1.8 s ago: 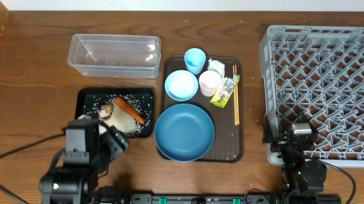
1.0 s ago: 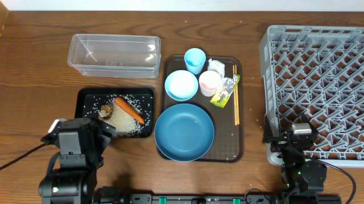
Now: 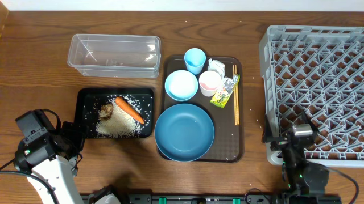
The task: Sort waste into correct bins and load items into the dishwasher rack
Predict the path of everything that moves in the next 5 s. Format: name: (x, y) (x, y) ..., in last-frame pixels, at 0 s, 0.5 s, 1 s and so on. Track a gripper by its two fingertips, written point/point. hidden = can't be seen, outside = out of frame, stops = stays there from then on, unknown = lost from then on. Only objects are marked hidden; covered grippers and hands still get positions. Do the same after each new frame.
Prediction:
large dark blue plate: (184, 133) (184, 133) (184, 133) (184, 133) (184, 133) (184, 133) (184, 133) (184, 133) (184, 133) (188, 131) (189, 126)
robot's right gripper: (265, 115)/(299, 110) (237, 147)/(255, 120) (245, 142)/(256, 120) (251, 124)/(263, 101) (214, 85)/(233, 69) (162, 96)/(187, 78) (143, 141)/(163, 120) (152, 150)/(171, 134) (158, 152)/(168, 145) (163, 148)/(163, 148) (162, 144)/(162, 144)

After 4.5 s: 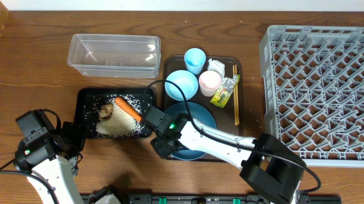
large dark blue plate: (188, 131) (189, 126) (187, 111) (237, 76) (282, 65) (327, 53) (330, 51) (334, 49) (340, 47) (341, 45) (330, 49)
robot's right gripper: (163, 148)/(163, 148) (162, 144)/(162, 144) (171, 117)/(171, 117) (232, 77)/(232, 77) (315, 46)/(315, 46) (337, 45)/(337, 45) (337, 44)/(337, 44) (359, 44)/(359, 44) outside (349, 29)/(349, 29) (339, 33)/(339, 33)

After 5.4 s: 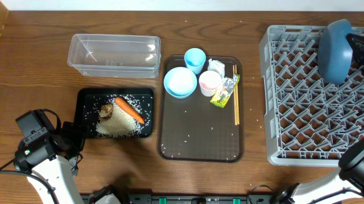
large dark blue plate: (336, 52) (344, 55) (347, 61) (347, 65) (347, 68) stops
robot's right gripper: (349, 36)/(349, 36) outside outside outside (325, 34)/(354, 43) (228, 56)/(258, 49) (201, 78)/(227, 71) (196, 84)/(222, 77) (199, 85)/(225, 79) (208, 68)/(237, 65) (291, 70)/(322, 83)

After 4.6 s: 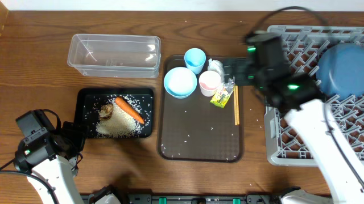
robot's left gripper: (75, 161)/(84, 131) (75, 161)/(83, 131) (95, 152)/(102, 124) (144, 110)/(159, 102) (181, 106)/(200, 100) (190, 87)/(217, 86) (188, 81)/(207, 80) (193, 83)/(210, 80) (193, 87)/(208, 84) (198, 85)/(203, 84) (200, 85)/(201, 85)
robot's right gripper: (225, 65)/(256, 64) (297, 70)/(328, 85) stops

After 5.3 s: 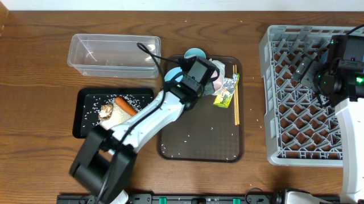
pink cup: (212, 83) (210, 76) (220, 66) (218, 49) (224, 40) (230, 35) (236, 38) (238, 38) (237, 37) stops
robot's left gripper: (203, 83)/(204, 82) (198, 77)/(198, 77) (208, 77)/(208, 76) (203, 53)/(203, 53) (203, 38)/(203, 38) (217, 43)/(218, 43) (222, 45)/(222, 44) stops
robot's right gripper: (299, 71)/(330, 86) (299, 71)/(330, 86) (294, 69)/(323, 85) (264, 40)/(275, 54) (272, 31)/(265, 50) (262, 29)/(253, 52) (252, 26)/(244, 50) (251, 28)/(244, 49) (247, 31)/(241, 51) stops

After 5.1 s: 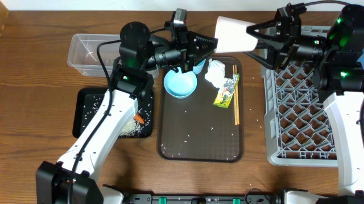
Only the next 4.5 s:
pink cup: (236, 35) (236, 36) (236, 36) (236, 37) (231, 37) (232, 42) (232, 44) (230, 44) stops
robot's left gripper: (221, 43)/(221, 42) (221, 45)/(221, 44) (222, 47)/(222, 46) (218, 47)/(218, 47) (217, 48)/(217, 48) (218, 53)/(218, 53) (218, 54)/(218, 54) (217, 54)/(217, 53) stops
robot's right gripper: (246, 33)/(242, 48) (247, 29)/(242, 45) (249, 27)/(244, 42) (248, 29)/(244, 41) (248, 29)/(243, 42) (244, 29)/(240, 42) (241, 33)/(237, 45) (240, 37)/(236, 48) (237, 38)/(233, 50) (237, 39)/(233, 49)

